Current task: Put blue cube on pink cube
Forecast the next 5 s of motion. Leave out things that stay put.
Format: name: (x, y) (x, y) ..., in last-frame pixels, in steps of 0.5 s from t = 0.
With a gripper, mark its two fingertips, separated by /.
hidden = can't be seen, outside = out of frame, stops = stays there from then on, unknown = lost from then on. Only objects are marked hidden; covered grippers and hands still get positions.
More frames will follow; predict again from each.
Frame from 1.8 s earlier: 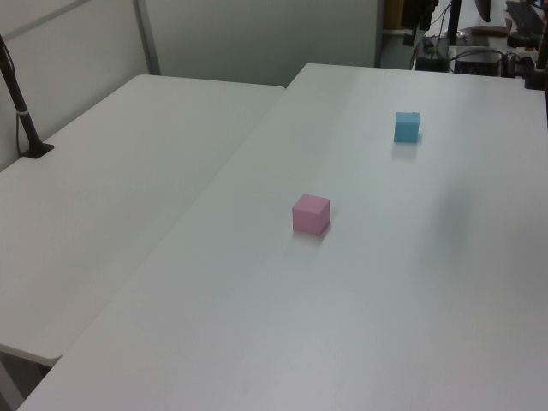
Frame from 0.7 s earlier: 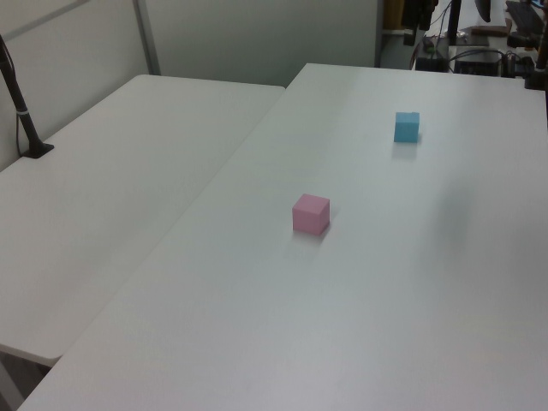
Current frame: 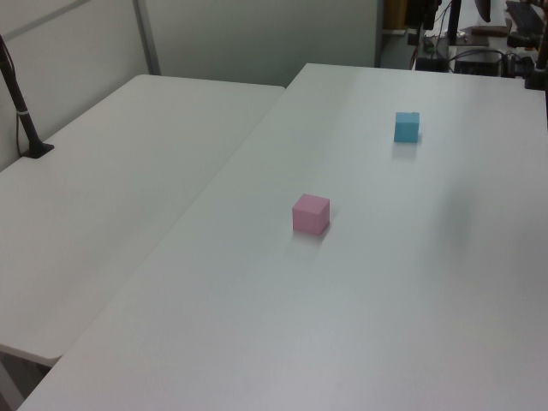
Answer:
gripper: (428, 30)/(413, 45) (432, 33)/(417, 47) (432, 32)/(418, 47) (432, 31)/(418, 46) (439, 15)/(429, 29) (445, 30)/(442, 39) (423, 68)/(418, 80) (414, 90)/(408, 102) (417, 97)/(412, 111) (414, 110)/(408, 124) (413, 115)/(407, 130)

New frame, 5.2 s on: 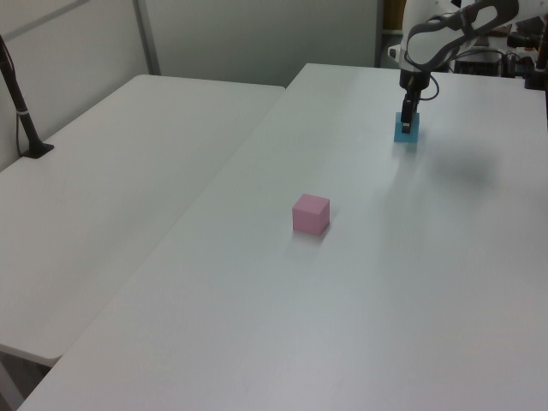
blue cube: (407, 127) (399, 129) (380, 118) (372, 107) (359, 108) (343, 144) (327, 173) (316, 181) (312, 190) (310, 196) (310, 196)
gripper: (412, 119)/(406, 133) (403, 124)/(399, 135) (384, 113)/(378, 123) (380, 102)/(371, 111) (367, 101)/(355, 112) (352, 135)/(340, 149) (335, 166)/(323, 182) (322, 171)/(310, 186) (319, 181)/(308, 196) (318, 187)/(306, 203) (320, 182)/(301, 205)

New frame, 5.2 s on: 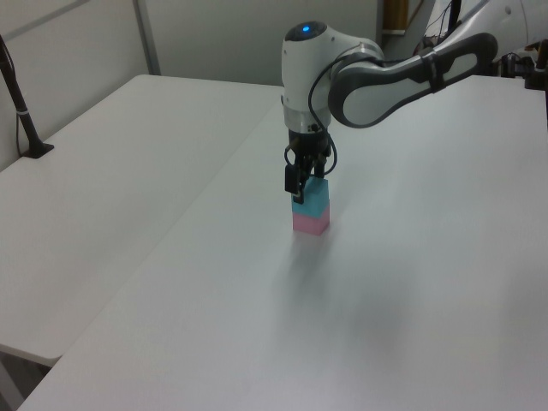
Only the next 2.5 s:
gripper: (319, 178)/(300, 201) (351, 104)/(326, 121) (412, 32)/(388, 46) (436, 19)/(422, 34) stops

